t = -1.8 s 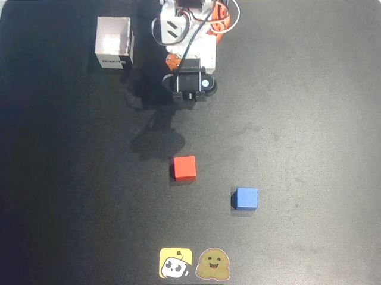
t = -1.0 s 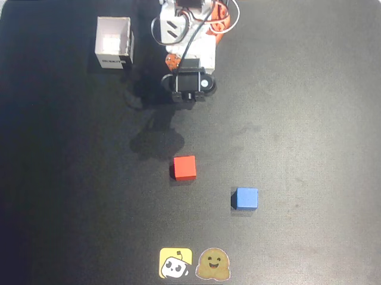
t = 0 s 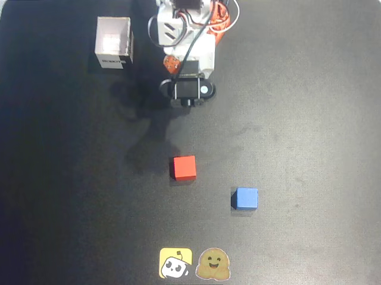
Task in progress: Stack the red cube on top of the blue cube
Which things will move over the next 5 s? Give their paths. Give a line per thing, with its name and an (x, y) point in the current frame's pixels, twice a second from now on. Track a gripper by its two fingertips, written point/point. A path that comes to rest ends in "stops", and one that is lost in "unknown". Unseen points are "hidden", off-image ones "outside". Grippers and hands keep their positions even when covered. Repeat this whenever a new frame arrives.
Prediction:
red cube: (185, 168) (185, 168) (185, 168) (185, 168) (185, 168) (185, 168) (185, 168) (187, 166) (188, 164) (189, 154) (210, 158)
gripper: (189, 95)/(189, 94) (185, 125)/(185, 124) (182, 170)/(182, 169) (181, 182)/(182, 177) (193, 190)/(194, 168) (198, 189)/(200, 167) (199, 180)/(200, 158) (199, 176)/(200, 158) (199, 176)/(200, 165) (197, 168)/(199, 157) (225, 159)/(227, 148)

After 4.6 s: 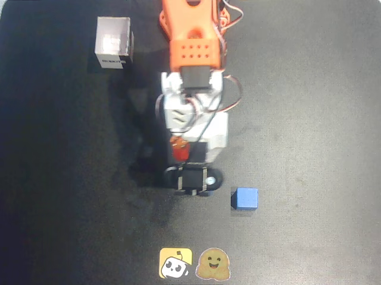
red cube: (189, 152) (215, 160) (242, 167) (246, 180) (243, 189) (244, 193) (247, 195) stops
gripper: (199, 167)/(201, 156) (233, 158)/(234, 147) (258, 167)/(259, 156) (257, 189)/(256, 177) (253, 200)/(252, 188) (253, 204)/(253, 192) (255, 206)/(255, 194) (257, 206)/(257, 194) (257, 206)/(256, 194) (256, 206)/(255, 194) (254, 202)/(253, 185)

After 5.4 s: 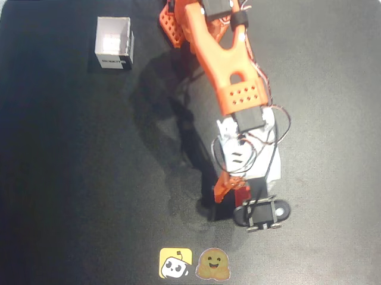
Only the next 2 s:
gripper: (257, 202)/(255, 177) (253, 175)/(248, 152) (211, 143)/(211, 142) (194, 126)/(194, 126) (193, 107)/(193, 107)

